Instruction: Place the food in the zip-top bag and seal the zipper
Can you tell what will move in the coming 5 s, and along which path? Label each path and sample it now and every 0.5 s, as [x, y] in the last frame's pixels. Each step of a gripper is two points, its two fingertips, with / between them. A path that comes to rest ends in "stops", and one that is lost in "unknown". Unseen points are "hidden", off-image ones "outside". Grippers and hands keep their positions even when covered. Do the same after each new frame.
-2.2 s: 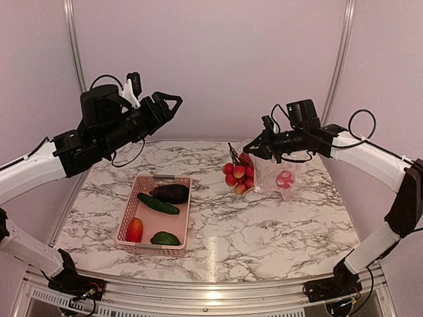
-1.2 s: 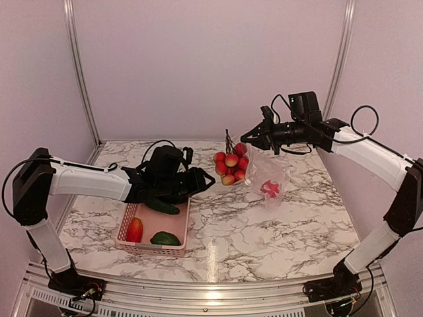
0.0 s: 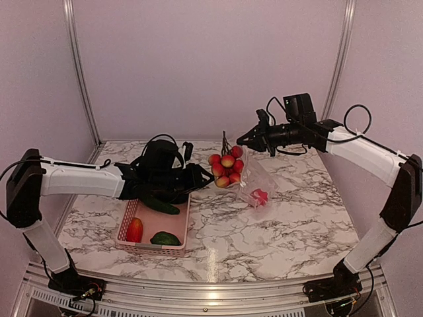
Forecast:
clear zip-top bag: [252, 178] [256, 173] [250, 169] [227, 150] [235, 153] [227, 165] [237, 165] [253, 166] [263, 168] [260, 172] [259, 173]
bunch of red lychees: [227, 165] [229, 166] [226, 159] [228, 153] [230, 178] [220, 186] [233, 186] [257, 186] [273, 186] stops
round red fruit: [258, 197] [265, 188] [257, 188] [210, 177] [226, 187] [229, 192] [243, 190] [267, 187] [283, 186] stops
robot's left gripper: [207, 182]/[214, 179] [216, 181]/[222, 178] [216, 165]/[216, 165] [208, 151]/[209, 151] [225, 131]/[225, 131] [227, 147]/[227, 147] [228, 144]/[229, 144] [197, 132]/[215, 130] [153, 170]/[170, 168] [142, 196]/[157, 193] [148, 221]/[166, 220]
robot's right gripper: [237, 142]/[237, 142] [236, 142]/[236, 142] [239, 140]/[239, 140] [248, 128]/[248, 128] [250, 117]/[254, 120] [247, 147]/[254, 150] [250, 142]/[250, 142] [263, 122]/[263, 122] [259, 146]/[259, 146] [255, 150]/[255, 150] [254, 153]/[254, 153]

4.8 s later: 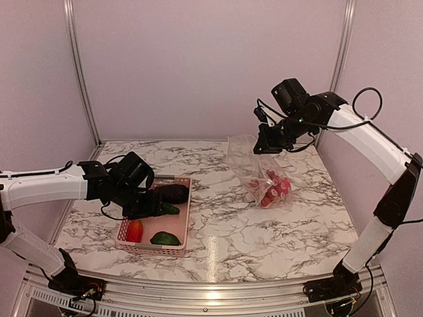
clear zip-top bag: [259, 172] [258, 173] [258, 175] [258, 176] [258, 176] [258, 176] [257, 175] [255, 174] [251, 175] [249, 175] [246, 173]
bunch of red lychees: [272, 188] [271, 189] [270, 189] [270, 190] [270, 190] [270, 190] [270, 189] [265, 189] [259, 190] [257, 191] [256, 193]
round red fruit: [282, 186] [282, 186] [282, 186] [282, 186] [282, 186] [282, 186] [282, 187] [278, 190] [274, 192] [271, 193] [269, 194]
green avocado: [165, 240] [165, 240] [162, 240] [157, 239] [154, 238] [153, 238] [165, 215] [197, 160] [219, 140] [229, 154] [237, 180]
robot's left gripper: [148, 215]/[165, 212] [149, 231]/[169, 233] [154, 233]/[172, 241] [153, 230]/[170, 240] [155, 225]/[175, 233] [148, 234]/[164, 243] [156, 217]/[170, 224] [194, 150]/[209, 150] [213, 132]/[227, 127] [221, 145]/[236, 138] [213, 133]/[237, 122]
robot's right gripper: [255, 152]/[255, 152] [253, 154]/[253, 154] [252, 157]/[252, 157] [252, 159]/[252, 159] [251, 160]/[251, 160] [250, 160]/[250, 160] [250, 160]/[250, 160] [244, 148]/[244, 148] [241, 145]/[241, 145] stops

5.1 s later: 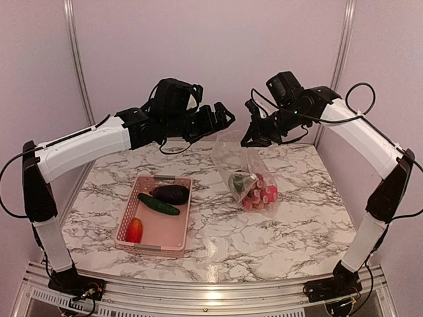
bunch of red lychees: [256, 193] [256, 193] [256, 195] [256, 195] [256, 195] [256, 195] [256, 195] [256, 195] [256, 195] [253, 196] [247, 198]
round red fruit: [269, 194] [270, 194] [269, 194] [269, 194] [269, 194] [269, 194] [269, 194] [269, 194] [269, 194] [267, 195] [260, 198]
red-orange mango: [134, 231] [134, 231] [134, 231] [134, 231] [134, 231] [134, 232] [136, 232] [146, 227] [173, 189] [204, 150] [225, 136]
robot's left gripper: [209, 129]/[233, 118] [153, 127]/[168, 115] [151, 173]/[167, 172] [135, 210]/[150, 213] [129, 219]/[144, 224] [127, 227]/[142, 232] [131, 231]/[145, 237] [142, 227]/[154, 232] [172, 189]/[183, 194] [202, 139]/[213, 143] [223, 135]/[234, 137]

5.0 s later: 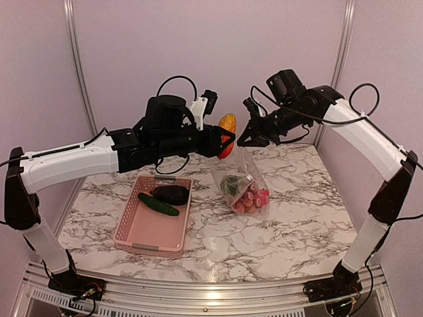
bunch of red lychees: [247, 198] [245, 205] [252, 203] [252, 205] [251, 205] [251, 205] [250, 204] [235, 197] stops
round red fruit: [260, 198] [255, 205] [264, 207] [264, 209] [263, 209] [263, 209] [262, 209] [252, 207] stops
red-orange mango: [225, 136] [233, 141] [230, 186] [231, 192] [228, 193] [228, 194] [234, 197] [241, 196] stops
robot's left gripper: [223, 135]/[234, 137] [231, 140]/[242, 143] [226, 145]/[252, 151] [217, 107]/[243, 107] [206, 148]/[218, 147] [216, 157]/[216, 157] [221, 151]/[221, 151] [227, 146]/[227, 146] [190, 132]/[212, 127] [139, 166]/[159, 159] [140, 189]/[155, 180]
robot's right gripper: [238, 144]/[238, 144] [245, 142]/[245, 142] [249, 142]/[249, 142] [250, 150]/[250, 150] [247, 149]/[247, 149] [245, 151]/[245, 151] [249, 147]/[251, 148] [258, 142]/[258, 142] [258, 145]/[258, 145] stops

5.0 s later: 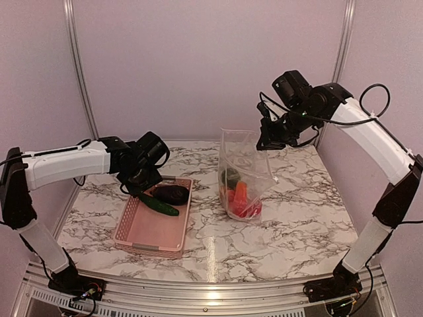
bunch of red lychees: [234, 196] [234, 196] [234, 196] [234, 196] [234, 196] [235, 197] [241, 201] [241, 203] [235, 200] [238, 207] [238, 205]
round red fruit: [252, 207] [252, 207] [252, 207] [252, 207] [252, 207] [253, 208] [261, 210] [263, 211] [258, 209] stops
green avocado: [231, 178] [231, 178] [231, 178] [231, 178] [231, 178] [231, 178] [237, 183] [236, 187] [229, 184] [233, 189] [232, 187]
red-orange mango: [240, 197] [240, 197] [240, 198] [240, 198] [240, 198] [241, 198] [249, 201] [250, 203] [246, 200] [246, 205] [245, 206]
green cucumber: [159, 204] [159, 204] [158, 205] [158, 209] [157, 206] [160, 179] [203, 137] [235, 110] [246, 136] [240, 149] [236, 188]
robot's left gripper: [140, 189]/[155, 180] [139, 199]/[151, 190] [140, 205]/[151, 198] [142, 206]/[153, 200] [146, 203]/[153, 200] [149, 166]/[157, 164] [198, 119]/[206, 118] [229, 84]/[237, 84] [241, 117]/[249, 119] [232, 125]/[244, 127] [223, 104]/[247, 106]
robot's right gripper: [258, 148]/[258, 148] [258, 149]/[258, 149] [258, 150]/[258, 150] [257, 150]/[257, 150] [257, 151]/[257, 151] [258, 150]/[258, 150] [258, 147]/[258, 147] [256, 144]/[256, 144] [252, 140]/[252, 140] [250, 145]/[250, 145] [248, 145]/[248, 145]

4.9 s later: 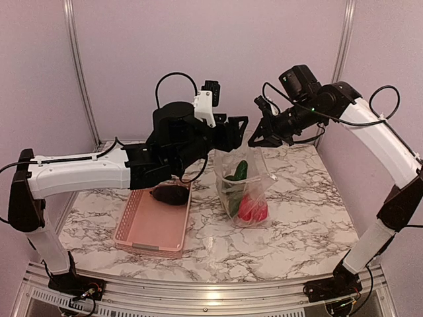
clear zip-top bag: [243, 181] [241, 179] [238, 179] [238, 179] [240, 175] [242, 172] [243, 173] stops
bunch of red lychees: [238, 205] [238, 205] [238, 205] [239, 207] [237, 202] [236, 197] [244, 197] stops
green avocado: [232, 187] [231, 188] [231, 188] [231, 187] [233, 183] [235, 180] [241, 182] stops
red-orange mango: [245, 205] [243, 206] [243, 206] [243, 207] [246, 204] [249, 201] [258, 200] stops
green cucumber: [237, 188] [234, 189] [234, 189] [233, 188] [236, 189] [239, 190] [245, 191] [245, 191] stops
robot's left gripper: [226, 117]/[247, 119] [206, 121]/[225, 123] [194, 160]/[210, 160] [211, 153]/[212, 153] [227, 131]/[227, 131] [218, 135]/[230, 131] [154, 125]/[180, 116] [137, 163]/[156, 155] [149, 185]/[162, 171] [158, 201]/[170, 186] [164, 201]/[176, 186]

